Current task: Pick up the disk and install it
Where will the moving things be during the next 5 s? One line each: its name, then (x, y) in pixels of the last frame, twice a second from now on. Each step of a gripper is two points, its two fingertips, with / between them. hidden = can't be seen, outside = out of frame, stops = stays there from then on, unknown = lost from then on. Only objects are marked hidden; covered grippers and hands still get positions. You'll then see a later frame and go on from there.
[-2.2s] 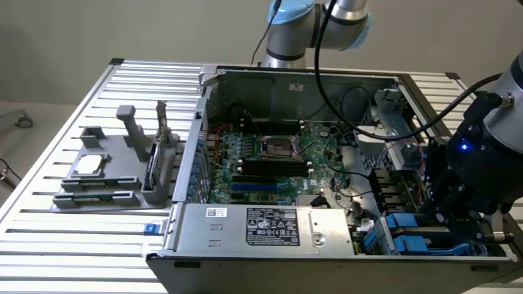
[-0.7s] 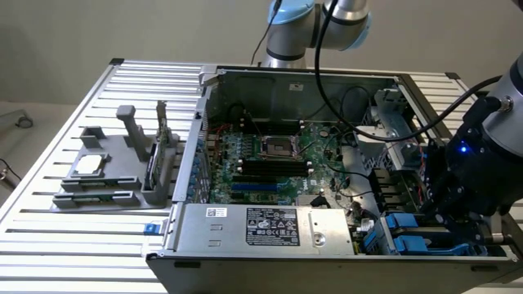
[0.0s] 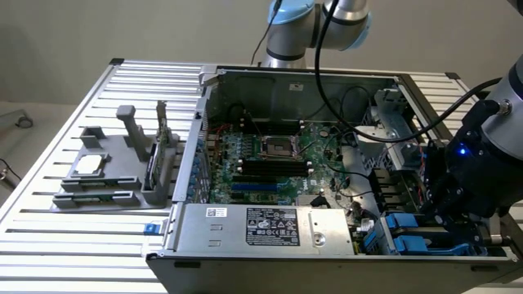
gripper: (432, 220)/(430, 216) (432, 221)/(430, 216) (432, 223)/(429, 215) (437, 228)/(428, 207) (437, 227)/(427, 203) (428, 227)/(419, 203) (424, 225)/(414, 200) (426, 220)/(416, 195) (422, 212)/(419, 203) (420, 208)/(420, 207) (420, 208)/(420, 207)

